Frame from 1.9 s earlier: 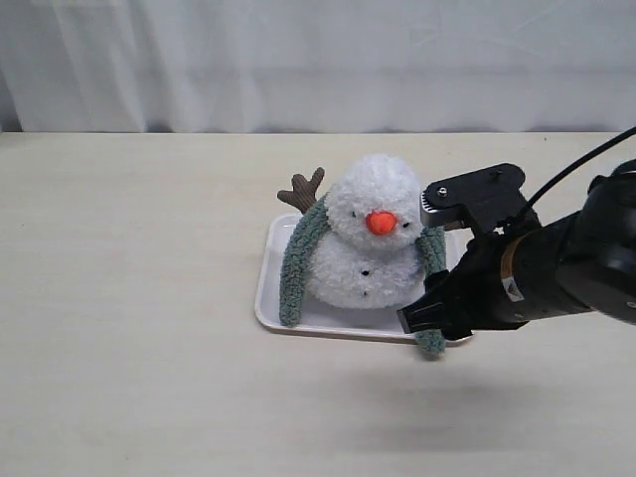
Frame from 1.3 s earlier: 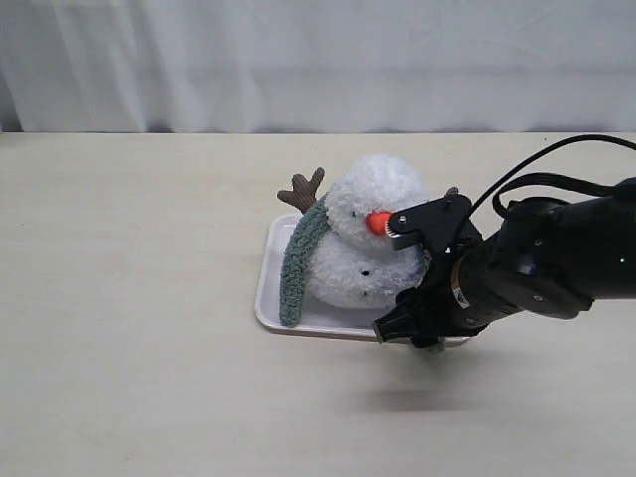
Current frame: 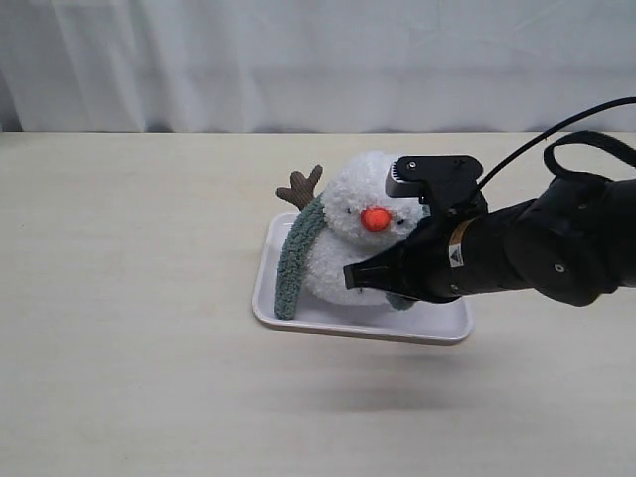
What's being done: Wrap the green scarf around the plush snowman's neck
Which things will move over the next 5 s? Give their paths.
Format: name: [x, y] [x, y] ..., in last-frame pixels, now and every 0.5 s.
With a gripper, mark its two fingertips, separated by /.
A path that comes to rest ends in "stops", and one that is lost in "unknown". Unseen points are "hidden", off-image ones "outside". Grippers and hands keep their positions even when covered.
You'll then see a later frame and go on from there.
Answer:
green fleece scarf: [352, 249] [345, 247] [338, 245] [334, 244] [332, 244] [338, 236] [334, 230] [335, 228] [340, 227] stops
white plush snowman: [365, 231] [362, 229] [358, 227] [359, 225] [361, 222] [368, 215] [364, 209] stops
white rectangular tray: [363, 277] [360, 275] [358, 273] [358, 271] [358, 271] [364, 263] [360, 258] stops
robot's right gripper: [387, 278]/[391, 278] [359, 253]/[363, 254] [327, 269]/[330, 269] [303, 278]/[335, 278] [250, 323]/[288, 315] [263, 305]/[302, 297] [249, 294]/[288, 289] [273, 300]/[276, 299] [278, 272]/[281, 271] [352, 169]/[356, 168] [517, 56]/[522, 54]

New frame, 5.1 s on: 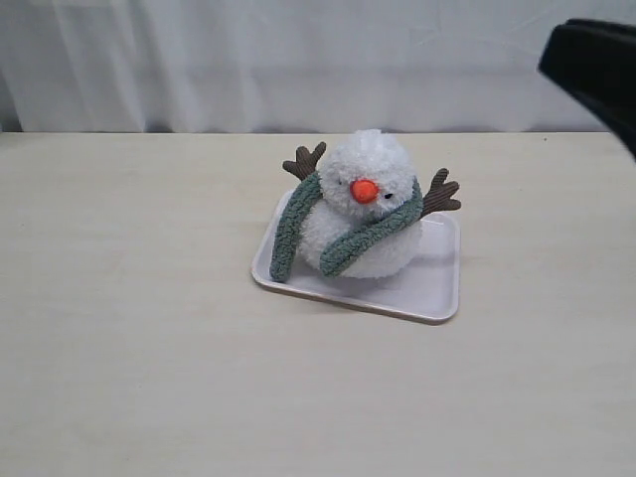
robot's right gripper: [569, 27]/[573, 26] outside outside outside outside outside outside outside outside outside outside

